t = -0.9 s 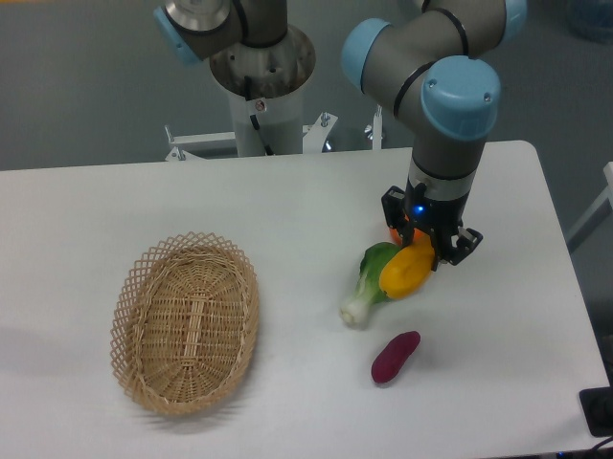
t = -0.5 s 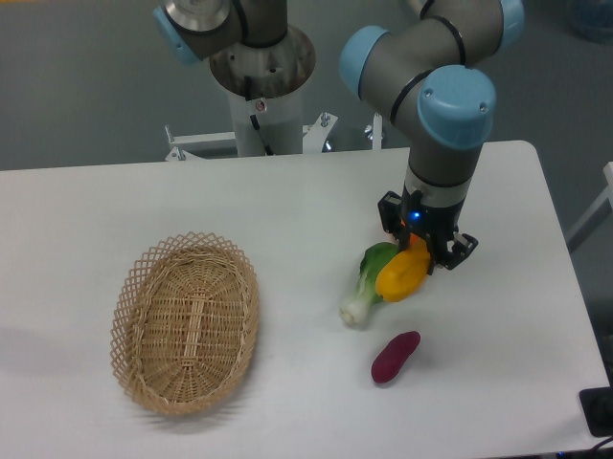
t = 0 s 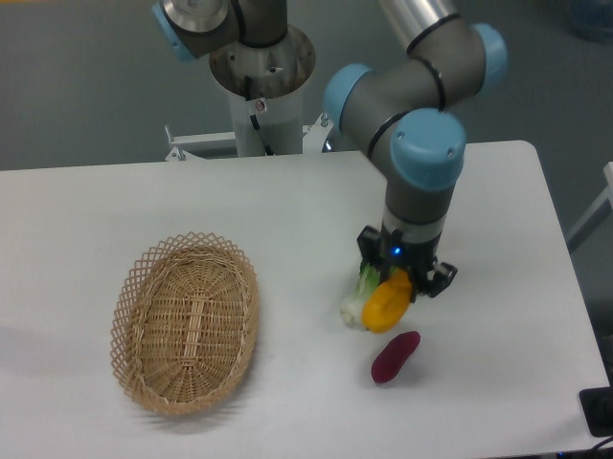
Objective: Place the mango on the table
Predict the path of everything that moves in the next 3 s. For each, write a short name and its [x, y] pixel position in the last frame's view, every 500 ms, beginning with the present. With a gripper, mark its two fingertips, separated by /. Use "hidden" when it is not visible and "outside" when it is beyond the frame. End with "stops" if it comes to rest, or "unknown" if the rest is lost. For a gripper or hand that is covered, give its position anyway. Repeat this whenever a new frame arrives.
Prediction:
yellow mango: [388, 301] [350, 339] [323, 359] [315, 365] stops
gripper: [414, 297]/[387, 283] [372, 328]/[345, 319] [337, 349]/[309, 341] [347, 361]/[301, 347] [365, 358]/[309, 344] [417, 319]/[357, 300] [459, 268]/[397, 248]

